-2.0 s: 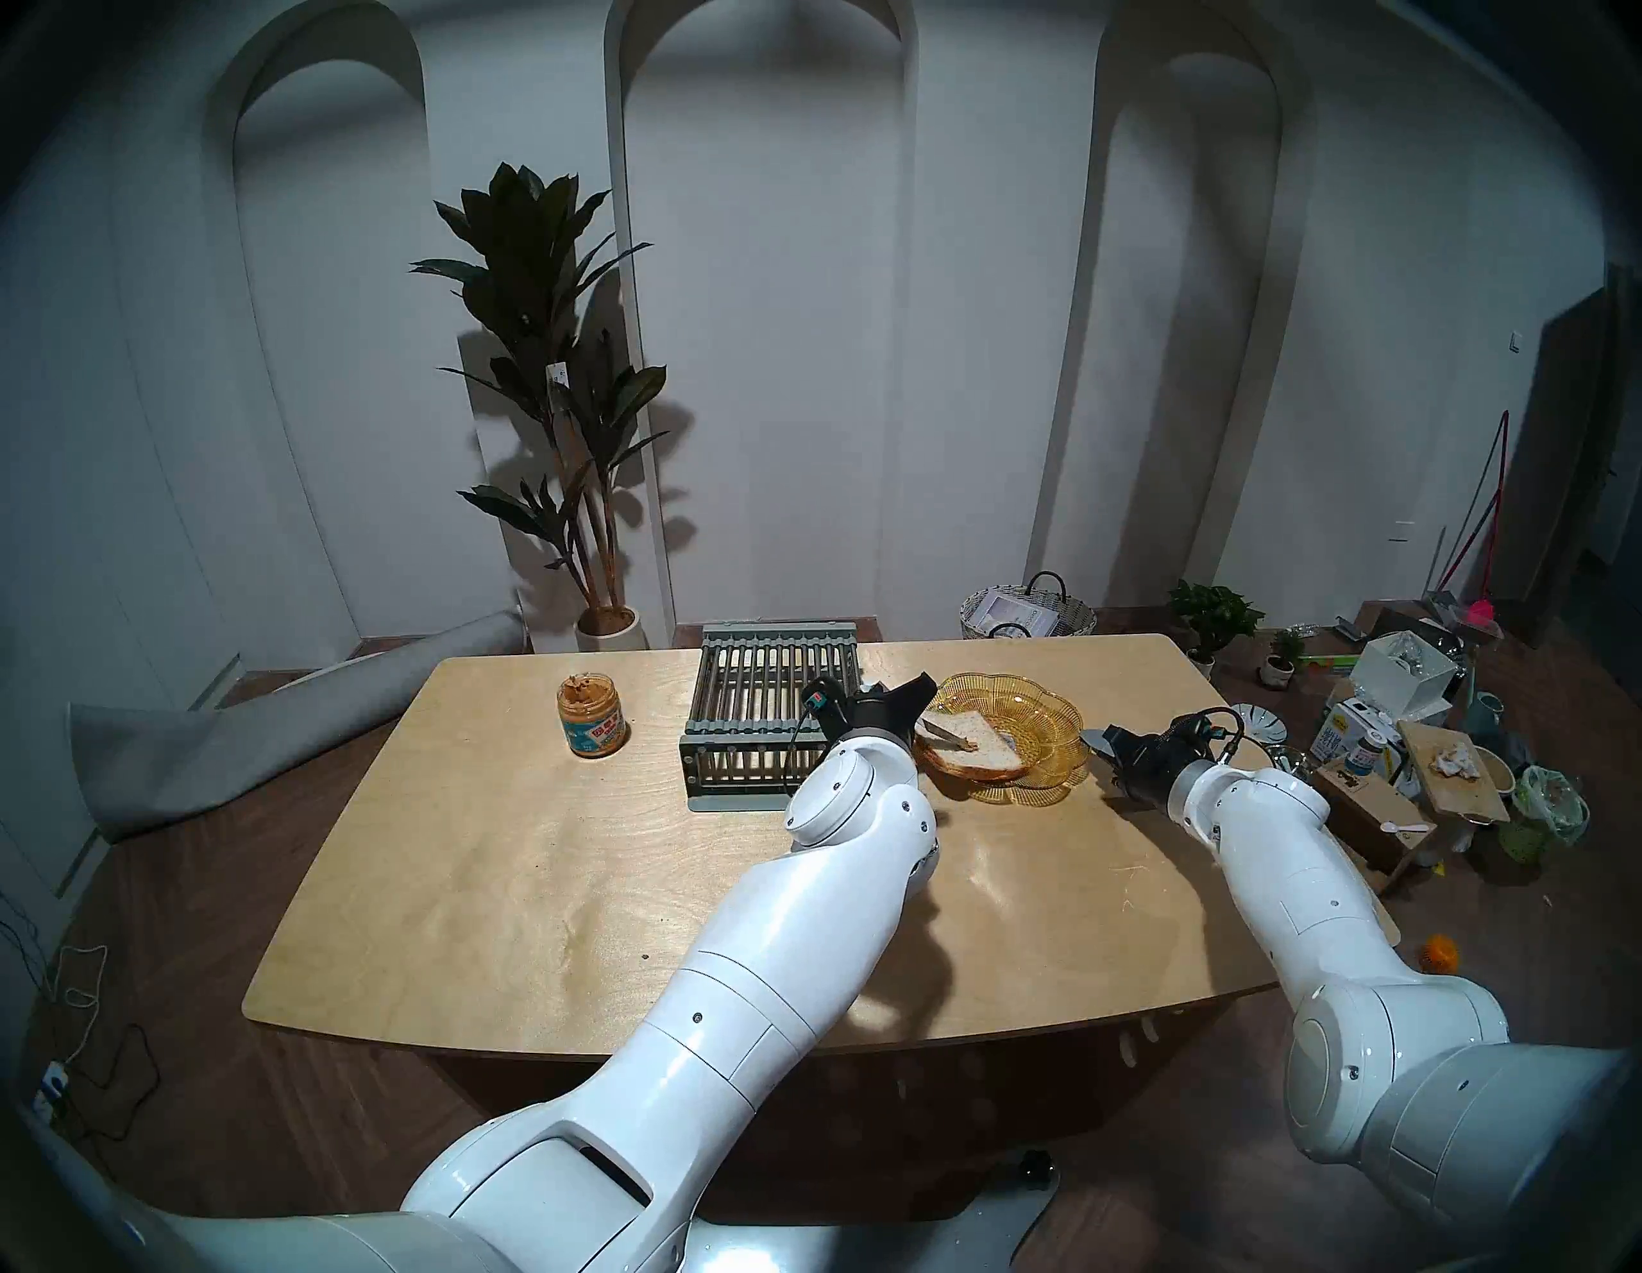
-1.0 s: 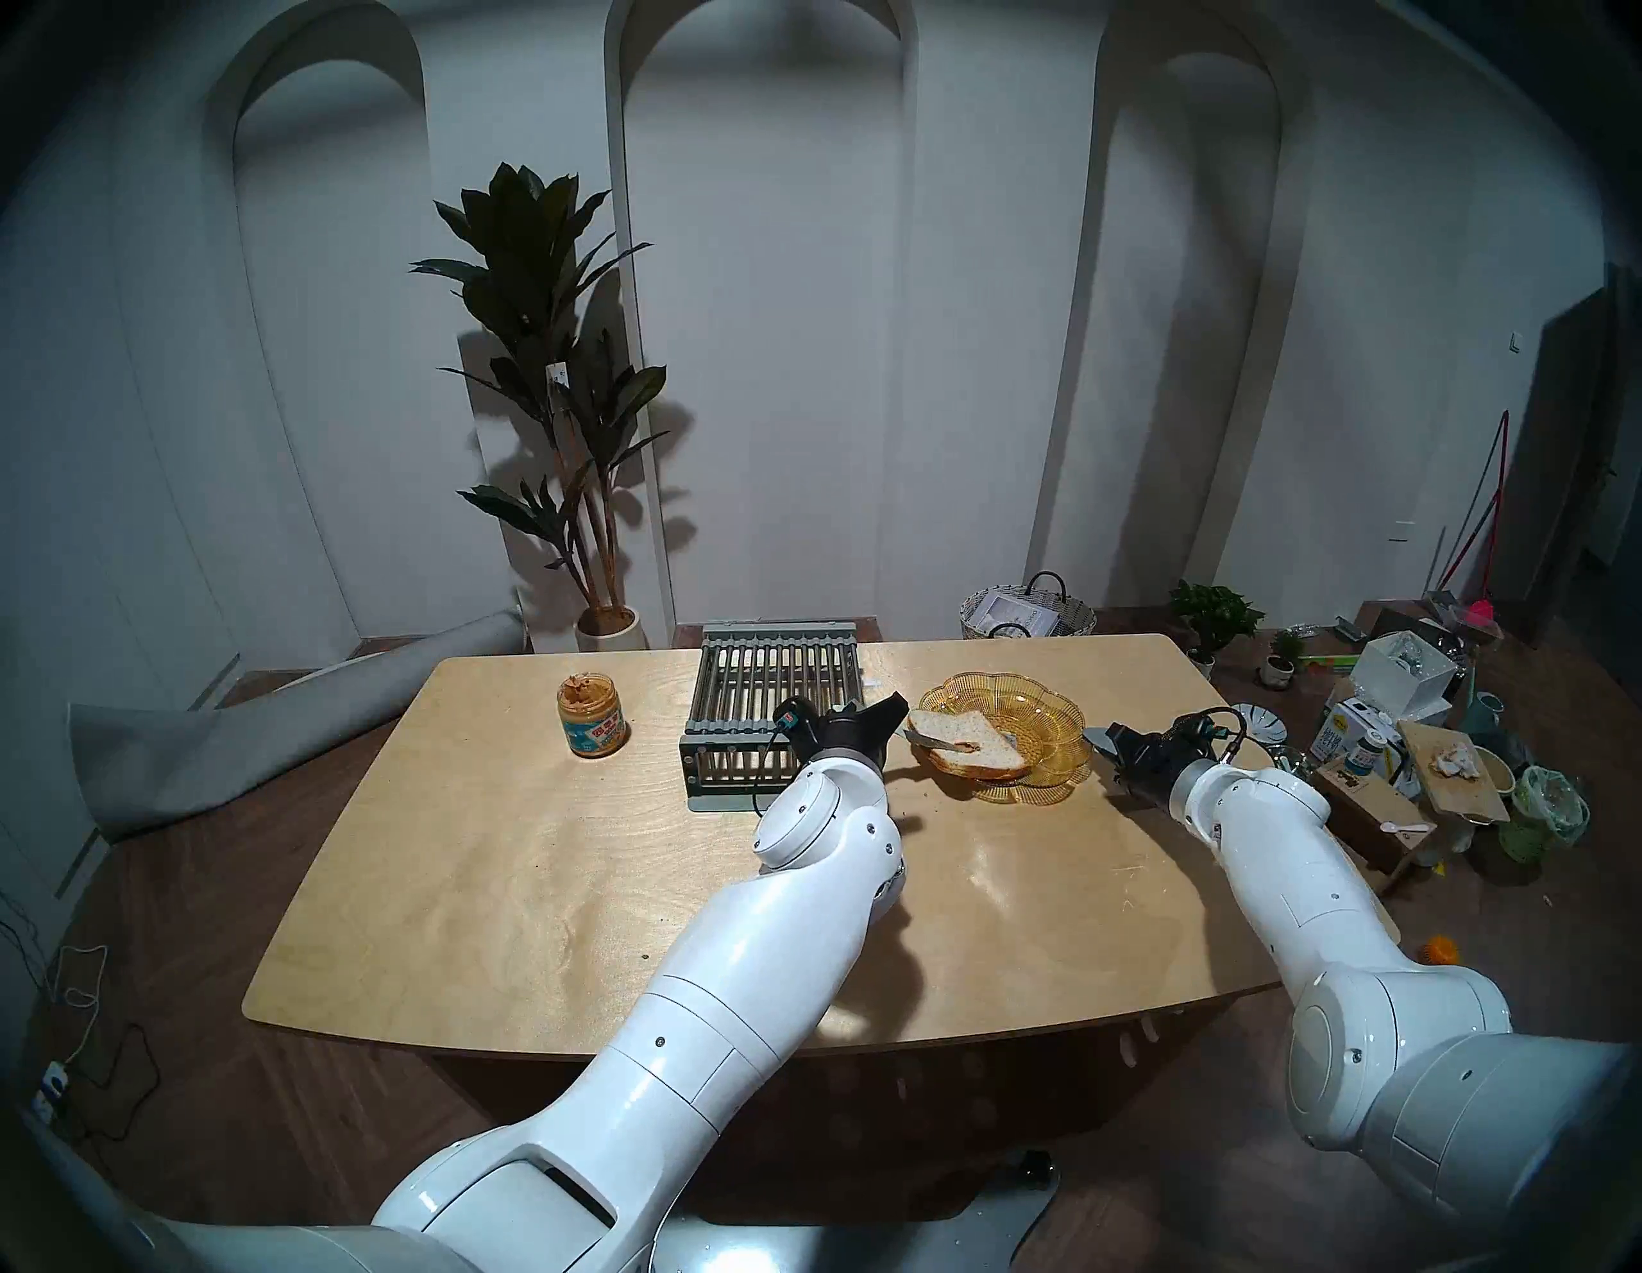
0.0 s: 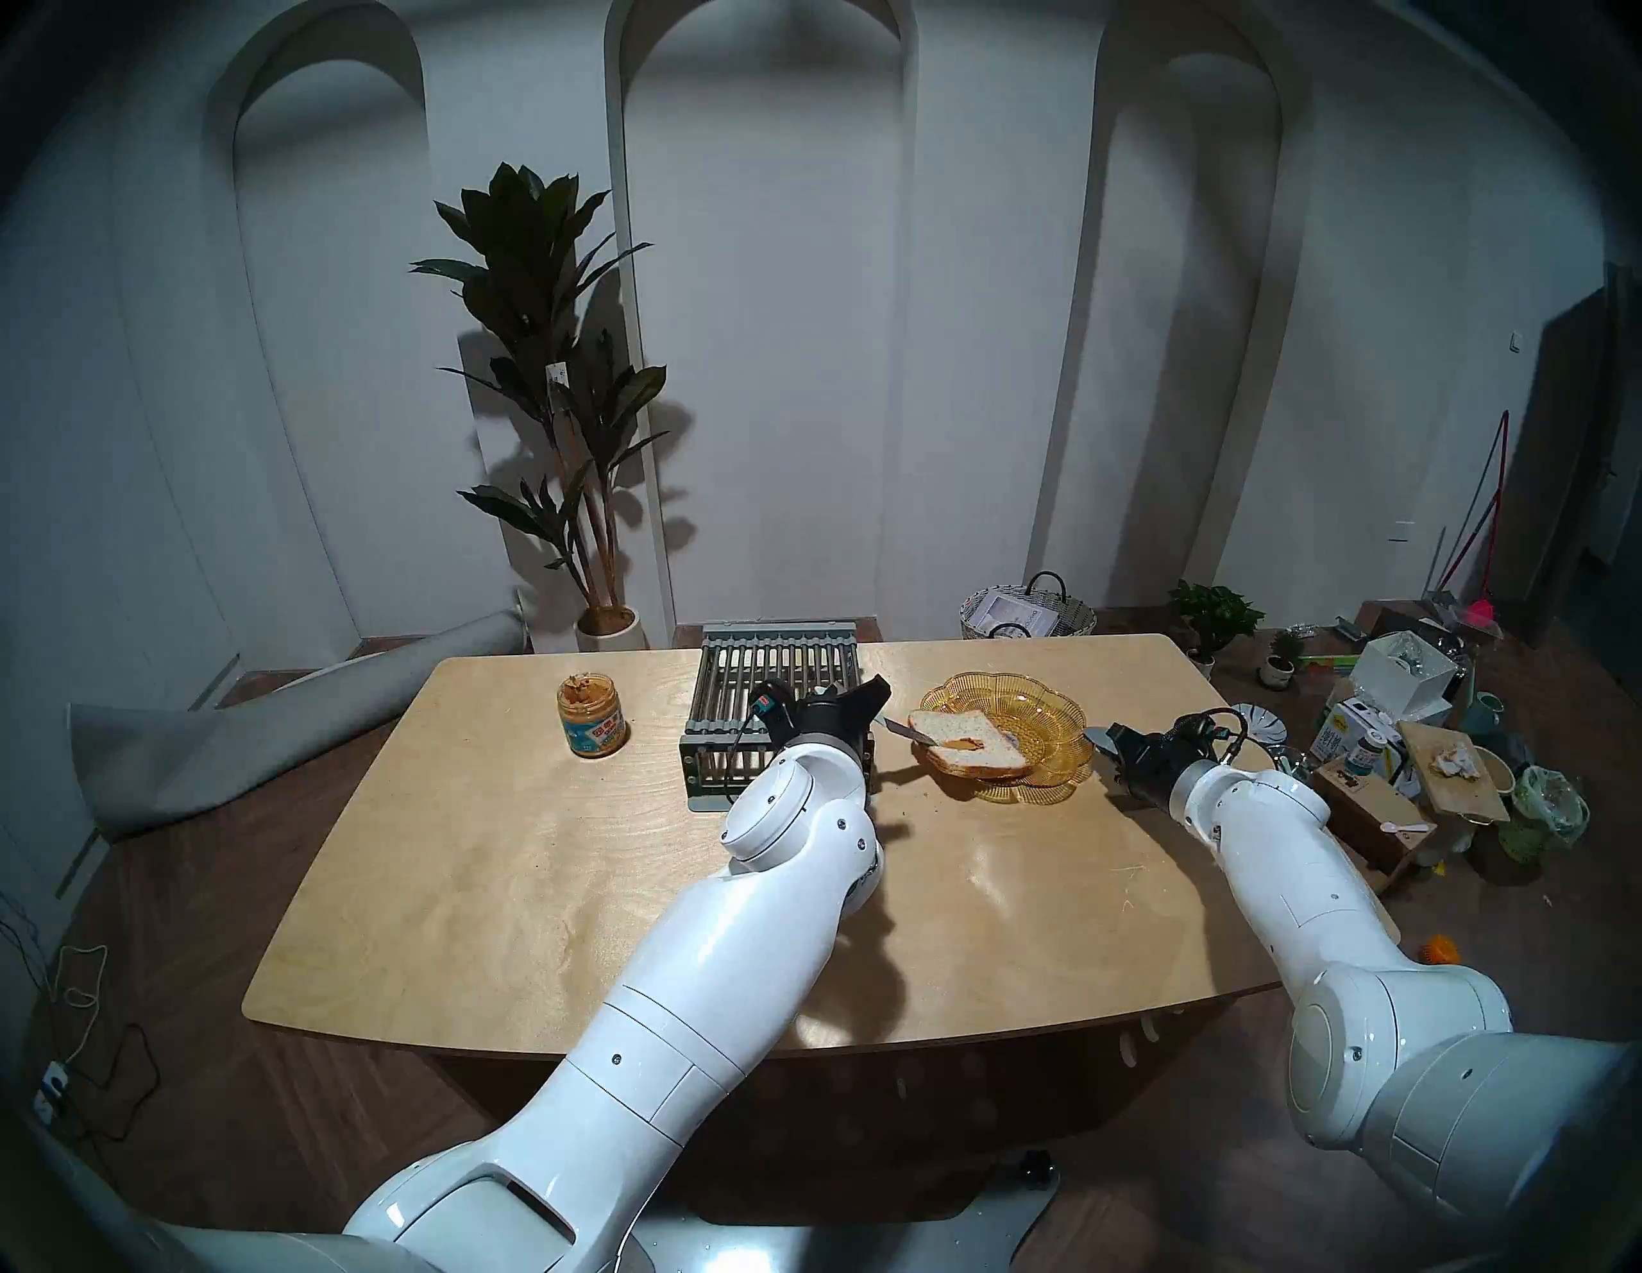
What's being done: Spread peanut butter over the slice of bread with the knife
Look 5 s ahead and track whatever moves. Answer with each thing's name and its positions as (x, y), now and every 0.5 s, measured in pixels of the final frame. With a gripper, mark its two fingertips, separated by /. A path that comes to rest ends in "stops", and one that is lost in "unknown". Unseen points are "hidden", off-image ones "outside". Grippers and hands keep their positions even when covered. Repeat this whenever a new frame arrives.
table knife: (888, 724) (890, 702) (897, 691) (901, 683) (858, 638) (782, 573) (723, 583) (703, 619) (716, 626) (722, 622) (740, 629)
robot's left gripper: (827, 689)/(828, 687) (828, 663)/(830, 661) (835, 648)/(837, 646) (842, 640)/(844, 639) (824, 621)/(826, 619) (764, 554)/(766, 553) (715, 568)/(717, 568) (696, 604)/(699, 604) (710, 612)/(712, 613) (716, 606)/(719, 606) (737, 617)/(740, 617)
robot's right gripper: (1077, 730)/(1076, 729) (1077, 729)/(1076, 728) (1072, 729)/(1071, 728) (1085, 734)/(1057, 705) (1141, 664)/(1112, 639) (1158, 592)/(1119, 582) (1106, 583)/(1056, 590) (1136, 581)/(1072, 590) (1145, 612)/(1076, 612) (1128, 618)/(1062, 612) (1129, 608)/(1064, 603)

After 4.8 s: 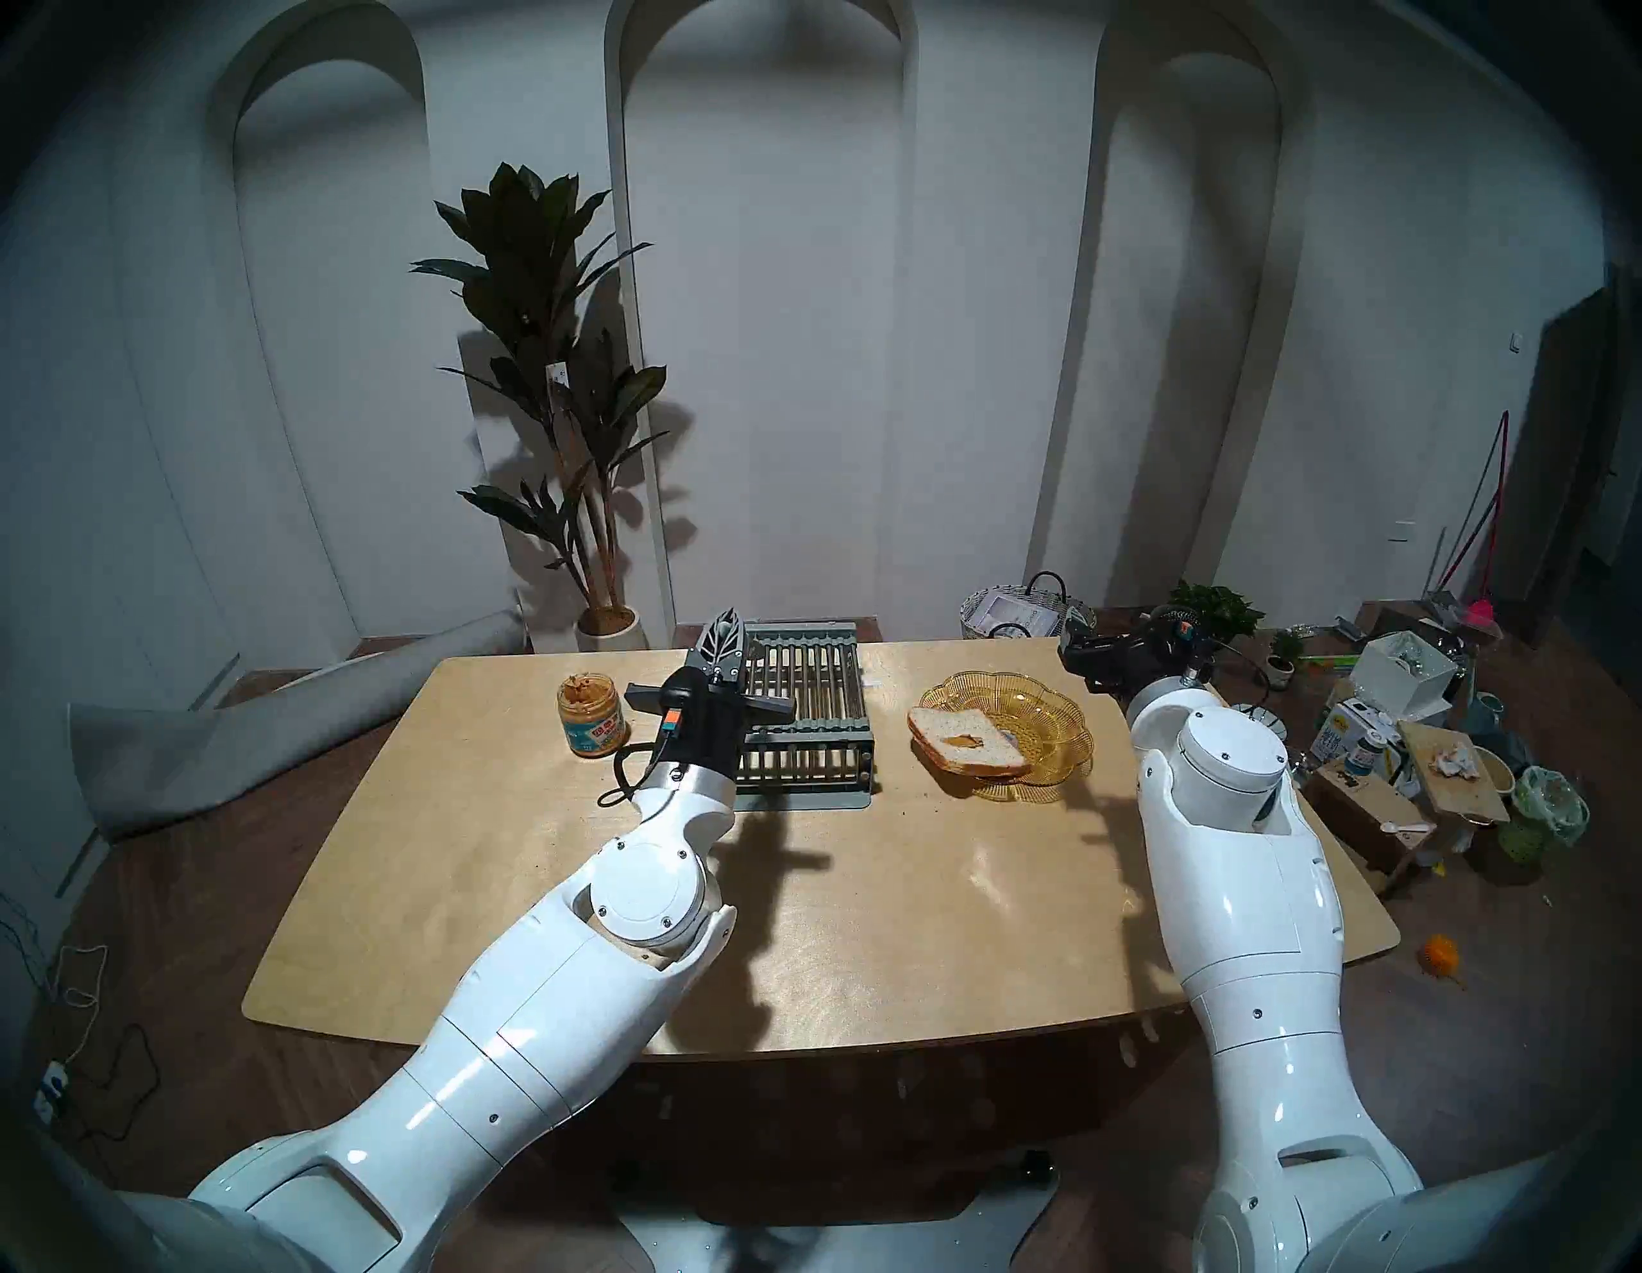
table knife: (731, 624) (754, 636) (747, 654) (748, 662) (752, 678) (754, 696) (754, 690) (752, 693) (754, 708) stops
robot's left gripper: (727, 612)/(730, 612) (751, 625)/(754, 625) (742, 645)/(744, 645) (745, 648)/(747, 648) (753, 670)/(755, 670) (749, 685)/(751, 685) (747, 676)/(750, 676) (746, 681)/(750, 681) (715, 678)/(779, 680) (700, 657)/(775, 656) (651, 582)/(731, 584)

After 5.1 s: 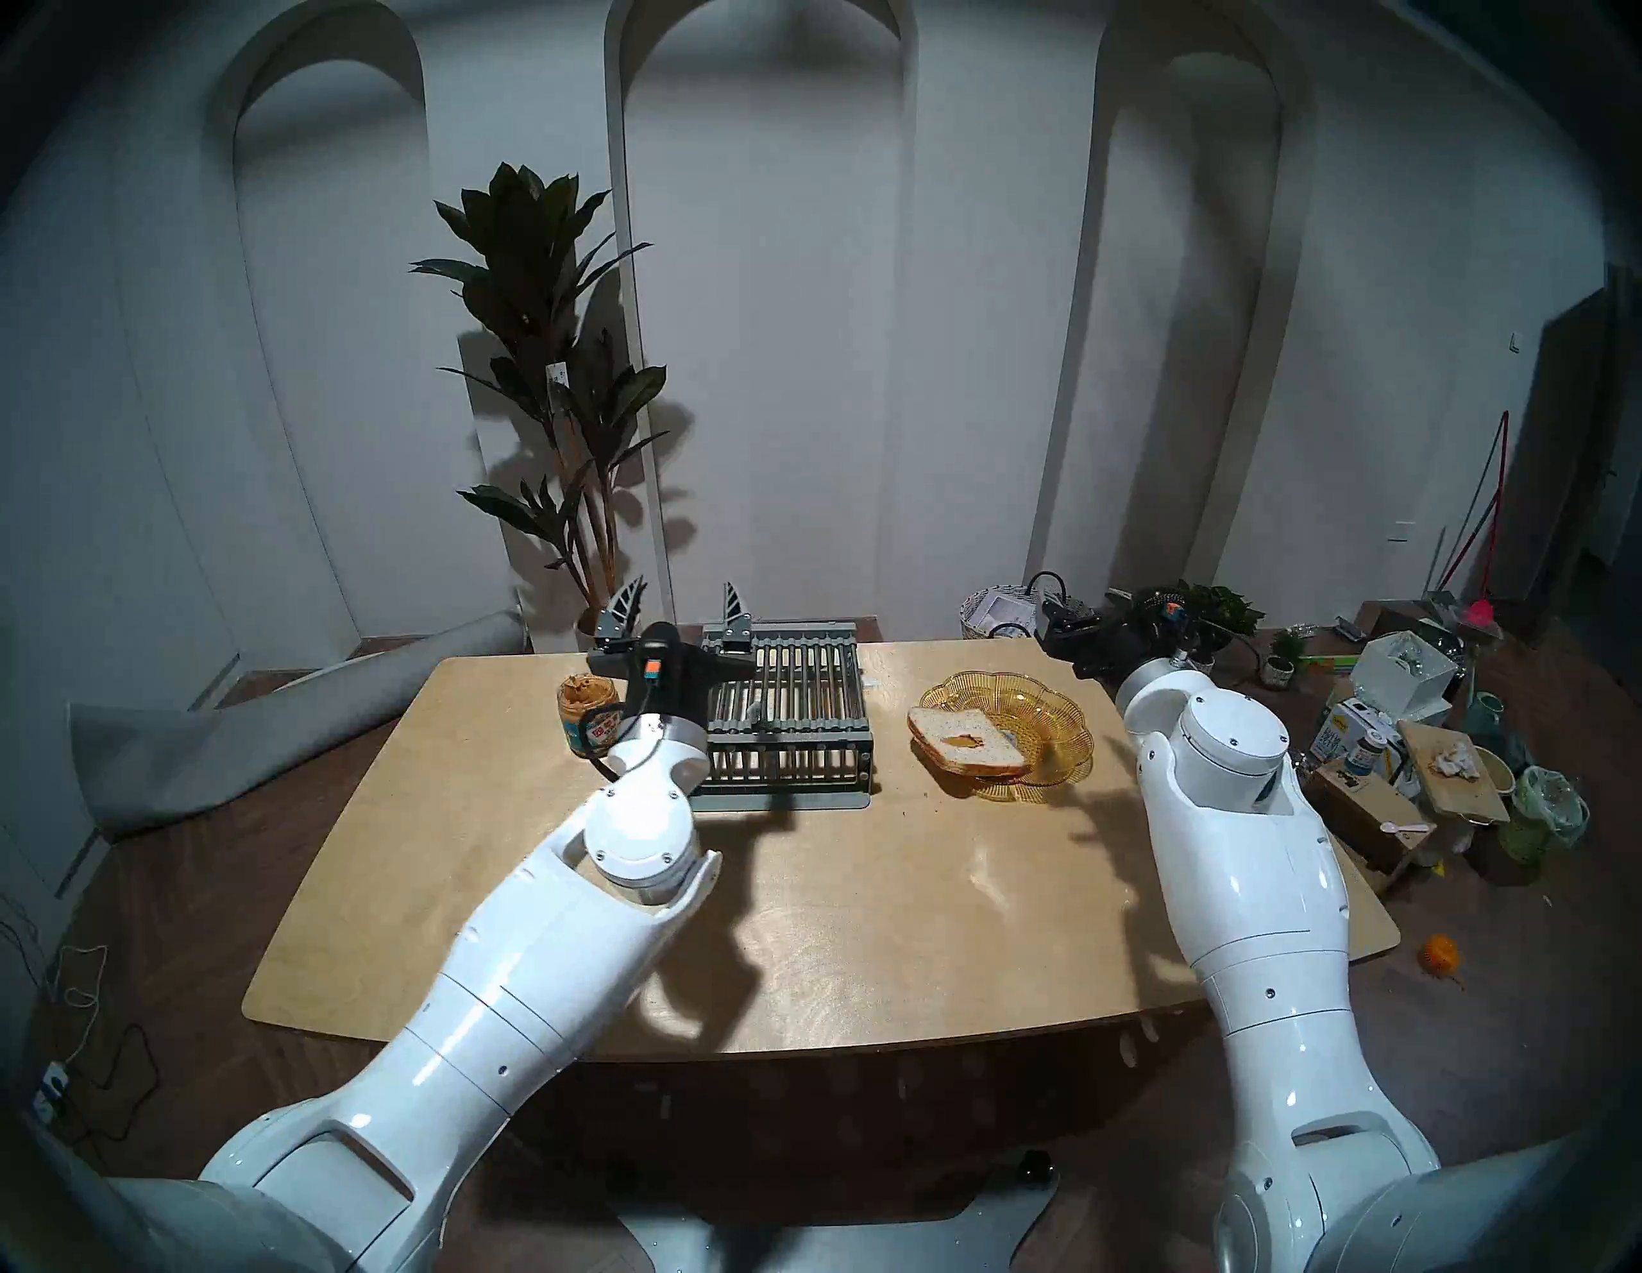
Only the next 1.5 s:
robot's left gripper: (630, 576)/(710, 579) (577, 583)/(653, 595) (576, 593)/(644, 608) (560, 606)/(625, 616)
robot's right gripper: (1089, 586)/(1025, 586) (1038, 583)/(974, 590) stops

